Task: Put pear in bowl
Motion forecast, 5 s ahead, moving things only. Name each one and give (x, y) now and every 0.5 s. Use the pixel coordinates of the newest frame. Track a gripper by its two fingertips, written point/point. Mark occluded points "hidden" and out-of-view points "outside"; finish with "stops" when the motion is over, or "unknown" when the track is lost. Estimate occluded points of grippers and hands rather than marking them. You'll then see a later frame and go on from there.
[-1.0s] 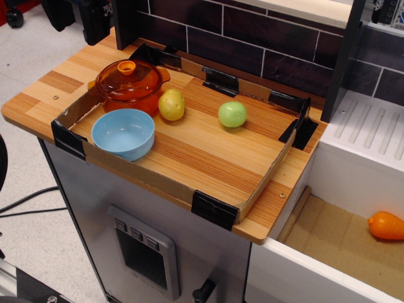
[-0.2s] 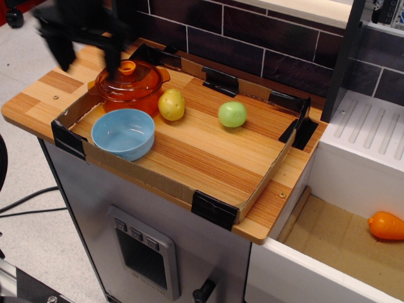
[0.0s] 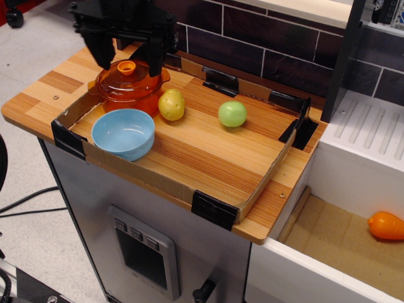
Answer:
green toy pear: (232, 114) (232, 114) (232, 114) (232, 114) (232, 114) (232, 112) (232, 100) (188, 65) (125, 88) (117, 94) (122, 140)
black robot gripper: (105, 69)/(154, 76) (153, 91)/(203, 87) (181, 100)/(229, 88) (197, 101)/(240, 89) (209, 114)/(249, 104) (217, 128)/(256, 120) (217, 120)/(253, 115) (170, 88)/(211, 82) (107, 110)/(148, 107) (98, 107)/(139, 105) (98, 107)/(148, 105)

